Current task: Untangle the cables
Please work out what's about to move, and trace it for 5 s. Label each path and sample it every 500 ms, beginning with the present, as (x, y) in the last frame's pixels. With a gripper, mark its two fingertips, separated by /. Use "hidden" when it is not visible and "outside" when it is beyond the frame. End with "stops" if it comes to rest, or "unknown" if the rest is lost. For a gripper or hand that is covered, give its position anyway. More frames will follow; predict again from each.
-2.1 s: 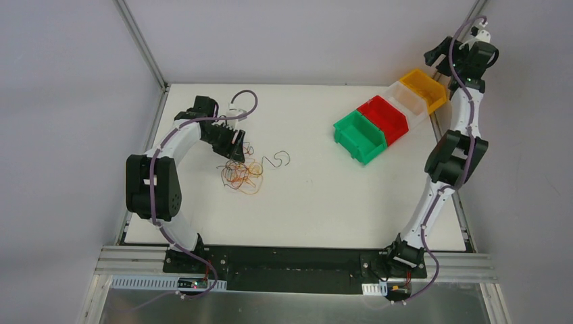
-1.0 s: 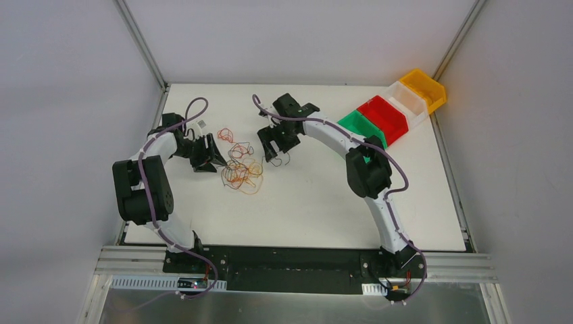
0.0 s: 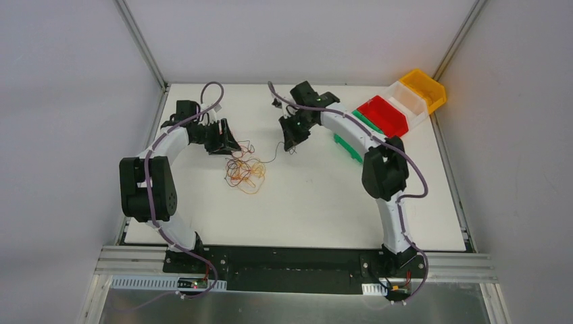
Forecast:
dark brown cable: (269, 153) (265, 100) (290, 93) (304, 96) (287, 82) (301, 76) (371, 56) (395, 58) (441, 62) (437, 84) (439, 69)
dark brown cable: (236, 171) (236, 171) (236, 172) (236, 172) (236, 172) (218, 180) (213, 183) stops
red cable: (236, 146) (242, 136) (296, 149) (309, 156) (284, 152) (276, 144) (262, 148) (257, 148) stops
yellow cable: (252, 175) (252, 175) (252, 175) (252, 175) (251, 176) (234, 180) (227, 178) stops
orange cable: (244, 174) (244, 174) (244, 174) (244, 174) (243, 174) (224, 179) (220, 182) stops
robot's left gripper: (232, 152)/(241, 149) (232, 139)/(242, 137) (247, 136)/(258, 135) (288, 138)/(297, 136) (281, 162)/(281, 162) (247, 165)/(247, 165) (235, 165)/(235, 165) (236, 153)/(245, 147) stops
robot's right gripper: (287, 149)/(287, 149) (278, 78)/(278, 78) (291, 37)/(291, 37) (289, 44)/(289, 44) (300, 9)/(300, 9) outside outside outside outside (471, 2)/(471, 2) outside

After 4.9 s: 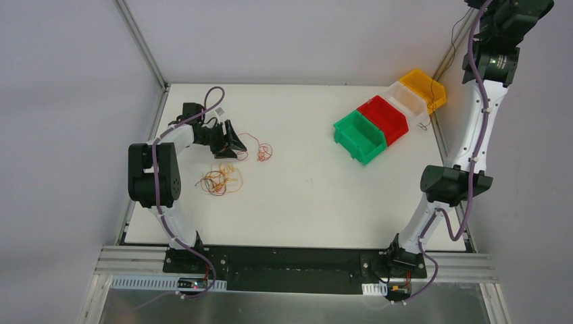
dark brown cable: (442, 72) (424, 57) (424, 63) (415, 84) (407, 96) (413, 101) (412, 102) (403, 101) stops
robot's left gripper: (237, 155)/(246, 149) (237, 156)/(246, 150) (237, 156)/(246, 150) (237, 156)/(246, 150) (235, 157)/(244, 151) (234, 157)/(244, 151) (233, 157)/(243, 151) (233, 157)/(242, 151) (232, 158)/(242, 153) (258, 166)/(261, 165) (209, 165)/(221, 168)
robot's right gripper: outside outside outside (442, 27)/(442, 27) (421, 72)/(421, 72) (452, 70)/(452, 70) (432, 83)/(432, 83) (406, 93)/(406, 93) (396, 95)/(409, 96) (388, 71)/(412, 73) (301, 135)/(317, 133)

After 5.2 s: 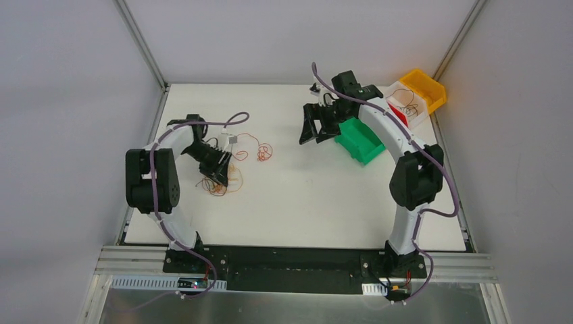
dark brown cable: (214, 183) (237, 180) (253, 177) (254, 178) (254, 178) (254, 178) (249, 158) (237, 118) (223, 82) (207, 62) (208, 65)
yellow cable: (225, 178) (248, 175) (264, 174) (265, 174) (265, 174) (266, 174) (268, 172) (271, 168) (274, 166) stops
orange cable: (218, 182) (242, 178) (258, 176) (259, 176) (259, 176) (259, 176) (260, 173) (264, 167) (262, 158) (252, 146) (250, 148)
robot's left gripper: (223, 183)/(228, 185) (258, 167)/(261, 166) (241, 164)/(246, 162) (246, 171)/(252, 170) (250, 175)/(256, 176) (253, 171)/(258, 176) (255, 179)/(256, 179) (242, 99)/(243, 99) (195, 9)/(196, 9) outside outside
robot's right gripper: (301, 143)/(316, 141) (312, 142)/(324, 142) (293, 154)/(303, 153) (270, 166)/(279, 165) (269, 169)/(278, 168) (271, 169)/(277, 169) (274, 169)/(277, 169) (282, 169)/(282, 169) (284, 172)/(284, 172) (288, 178)/(288, 178) (293, 173)/(296, 172)

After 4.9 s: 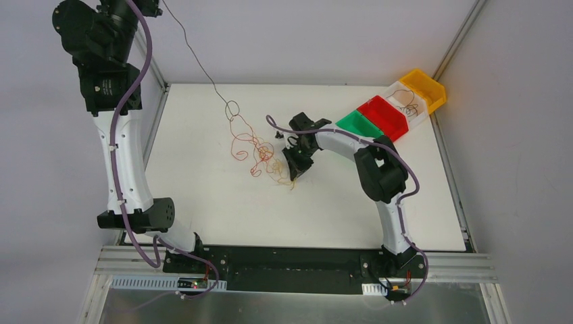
dark brown cable: (204, 64) (218, 68) (224, 69) (209, 21) (230, 47) (272, 72) (291, 81) (303, 87) (357, 77) (409, 79) (411, 83)
yellow cable: (280, 171) (264, 166) (259, 165) (265, 172) stops
orange cable: (252, 149) (246, 148) (245, 151) (255, 166) (257, 171) stops
robot's left gripper: outside outside outside outside outside (254, 18)/(254, 19) (236, 23)/(237, 23) (285, 110)/(285, 110) (265, 102)/(277, 97) (251, 106)/(263, 99) (250, 111)/(263, 104)
robot's right gripper: (293, 179)/(293, 179) (274, 141)/(287, 133) (237, 133)/(246, 120) (269, 170)/(269, 170) (268, 134)/(281, 121) (260, 88)/(274, 74) (260, 95)/(260, 95) (276, 69)/(276, 69) (357, 34)/(357, 34) (409, 45)/(409, 45) (409, 54)/(409, 54)

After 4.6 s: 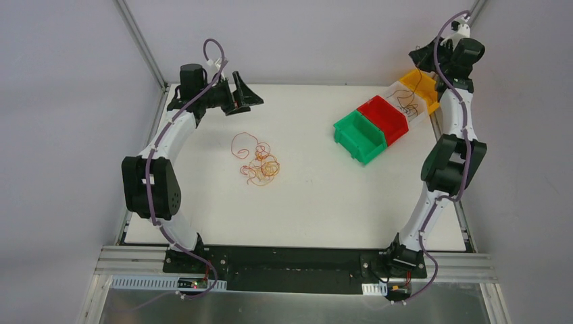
dark brown cable: (414, 85) (410, 82) (361, 85) (329, 91) (310, 92) (306, 94) (313, 104) (313, 108) (294, 96) (311, 101) (304, 99)
robot's left gripper: (251, 107)/(263, 100) (253, 101)/(265, 97) (300, 68)/(309, 84) (314, 96)/(320, 110) (316, 93)/(316, 94) (308, 90)/(308, 90) (312, 106)/(311, 107) (317, 101)/(317, 101) (300, 80)/(301, 80) (310, 88)/(310, 88) (305, 83)/(306, 83)
robot's right gripper: (410, 52)/(410, 52) (405, 59)/(405, 59) (346, 75)/(346, 75) (304, 74)/(304, 74) (294, 67)/(294, 67) (316, 76)/(325, 67) (315, 96)/(325, 64) (320, 102)/(333, 96) (339, 82)/(354, 83) (305, 85)/(322, 80) (294, 95)/(310, 90)

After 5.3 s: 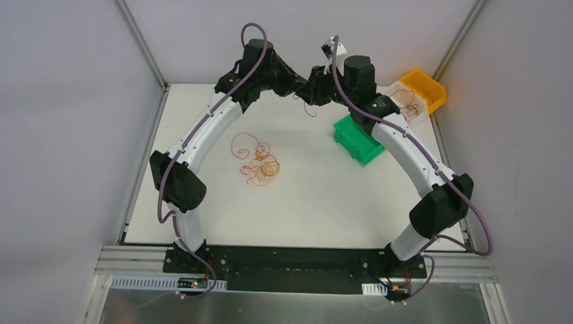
dark brown cable: (304, 99) (302, 101) (364, 88) (407, 93) (409, 99) (403, 97) stops
robot's left gripper: (307, 84)/(308, 83) (301, 83)/(304, 80) (262, 89)/(279, 75) (260, 96)/(279, 88) (257, 103)/(278, 97) (256, 106)/(277, 100) (255, 109)/(276, 102) (252, 111)/(273, 105) (231, 130)/(247, 121) (246, 154)/(254, 149) (261, 162)/(272, 158)
robot's right gripper: (297, 91)/(302, 90) (298, 86)/(298, 86) (366, 58)/(366, 58) (411, 82)/(411, 82) (418, 87)/(418, 87) (401, 86)/(401, 86) (398, 98)/(398, 98) (399, 84)/(414, 86) (364, 82)/(381, 80) (291, 158)/(299, 157) (271, 166)/(280, 165)

